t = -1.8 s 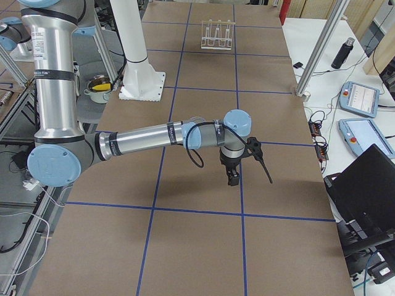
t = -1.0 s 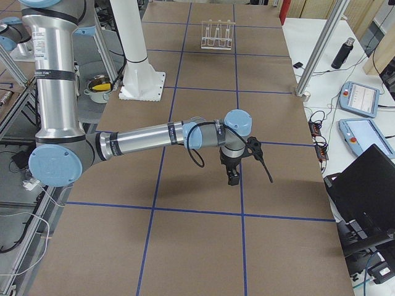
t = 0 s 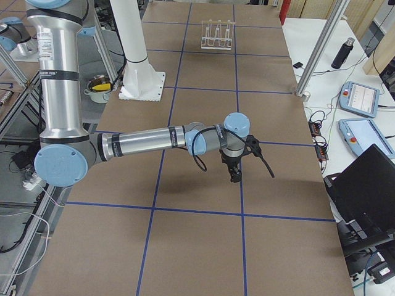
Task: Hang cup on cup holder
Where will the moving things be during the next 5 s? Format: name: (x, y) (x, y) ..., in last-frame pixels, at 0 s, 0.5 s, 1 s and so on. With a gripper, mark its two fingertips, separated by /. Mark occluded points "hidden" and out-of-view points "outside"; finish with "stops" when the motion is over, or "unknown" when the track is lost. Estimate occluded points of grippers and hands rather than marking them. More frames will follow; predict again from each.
light blue cup: hidden hidden (229, 139) (229, 139) (229, 139) (231, 133) (237, 116) hidden hidden hidden (212, 30)
robot's left gripper: outside outside outside outside outside outside outside outside/(229, 2) (233, 13)/(234, 14) (227, 26)/(229, 23) (223, 26)/(228, 20)
robot's right gripper: (225, 161)/(233, 178) (230, 140)/(235, 155) (231, 134)/(234, 149) (230, 135)/(233, 150) (228, 139)/(231, 151) (229, 139)/(230, 141) (237, 123)/(237, 123) (234, 102)/(234, 103) (224, 80)/(224, 80) (216, 58)/(216, 59) (212, 39)/(212, 40)

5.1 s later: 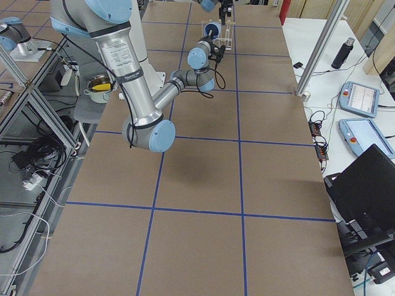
light blue cup: (212, 30) (211, 26) (210, 21) (209, 18) (207, 18) (204, 17) (204, 18) (210, 19) (216, 19) (224, 16) (236, 7)
robot's left gripper: (223, 26)/(228, 19) (218, 23)/(225, 12) (213, 24)/(221, 11) (210, 24)/(218, 10) (204, 26)/(212, 13) (202, 25)/(210, 12) (202, 24)/(209, 13) (202, 24)/(209, 14) (210, 25)/(215, 15) (225, 19)/(228, 13) (235, 9)/(237, 5)
robot's right gripper: (211, 37)/(211, 38) (209, 29)/(209, 30) (208, 25)/(208, 25) (205, 23)/(205, 24) (202, 23)/(202, 24) (202, 23)/(201, 24) (201, 24)/(201, 25) (205, 21)/(199, 31) (208, 34)/(204, 49) (220, 65)/(219, 81) (235, 98)/(237, 116)

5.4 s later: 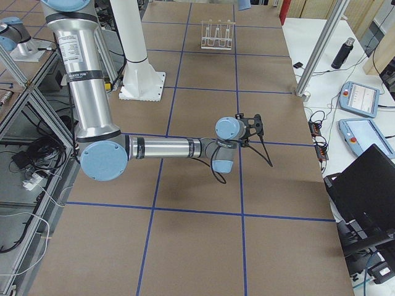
light blue cup: (244, 1) (238, 6) (231, 11) (228, 17) (227, 23) (229, 28) (228, 31) (227, 34) (226, 37) stops
robot's left gripper: (243, 1)/outside outside/(245, 2) (232, 7)/(233, 10) (228, 13)/(229, 18) (228, 19)/(229, 25) (230, 23)/(231, 29) (229, 28)/(229, 33) (228, 27)/(228, 34) (228, 21)/(228, 28) (232, 5)/(229, 12) outside
robot's right gripper: (244, 119)/(247, 137) (251, 146)/(257, 163) (251, 155)/(258, 172) (251, 153)/(258, 171) (251, 153)/(258, 170) (251, 153)/(258, 170) (251, 151)/(259, 169) (251, 149)/(259, 167) (255, 143)/(262, 160) (257, 141)/(266, 158) (236, 153)/(243, 171)

